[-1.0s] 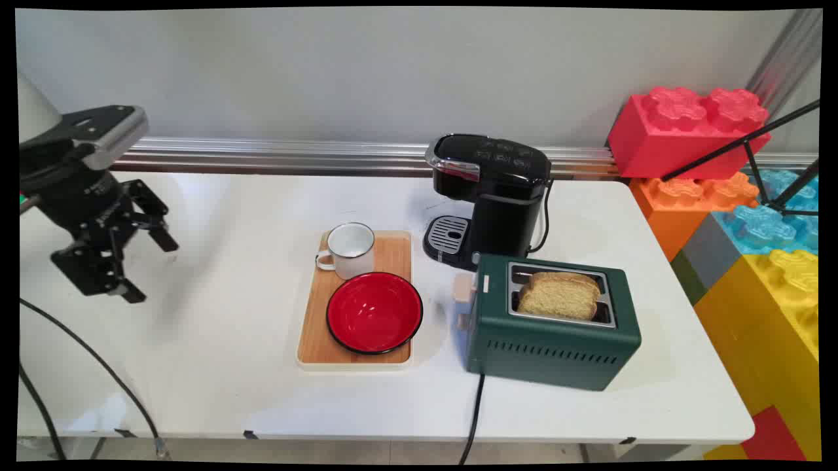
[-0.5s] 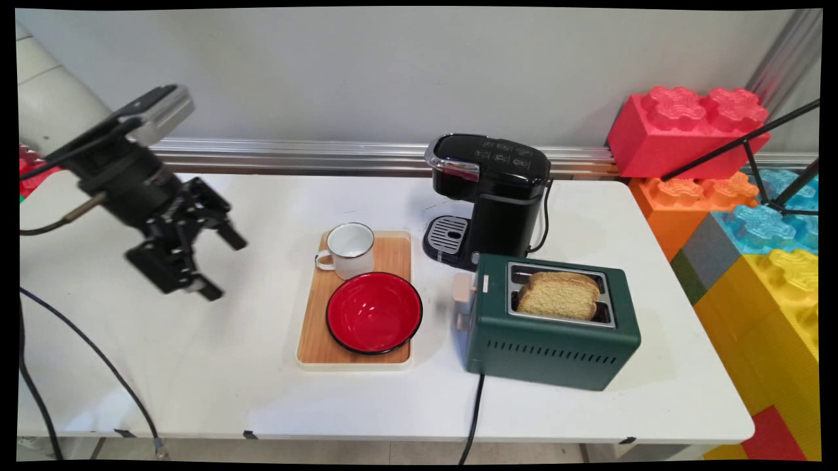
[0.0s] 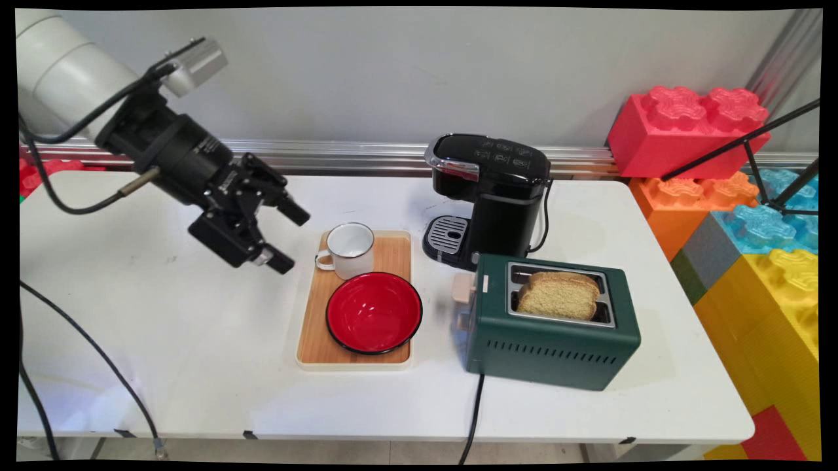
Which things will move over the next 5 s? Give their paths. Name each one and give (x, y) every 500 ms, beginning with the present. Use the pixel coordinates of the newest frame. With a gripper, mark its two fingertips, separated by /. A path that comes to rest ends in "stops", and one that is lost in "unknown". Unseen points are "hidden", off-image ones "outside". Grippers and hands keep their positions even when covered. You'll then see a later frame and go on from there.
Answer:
black robot gripper: (288, 267)/(305, 220) (316, 258)/(328, 222) (341, 245)/(345, 238) (373, 248)/(377, 242) (410, 264)/(414, 257) (436, 275)/(440, 269) (450, 282)/(454, 275) (462, 286)/(466, 280) (465, 293)/(469, 286) (464, 298)/(468, 292) (460, 302)/(464, 295)

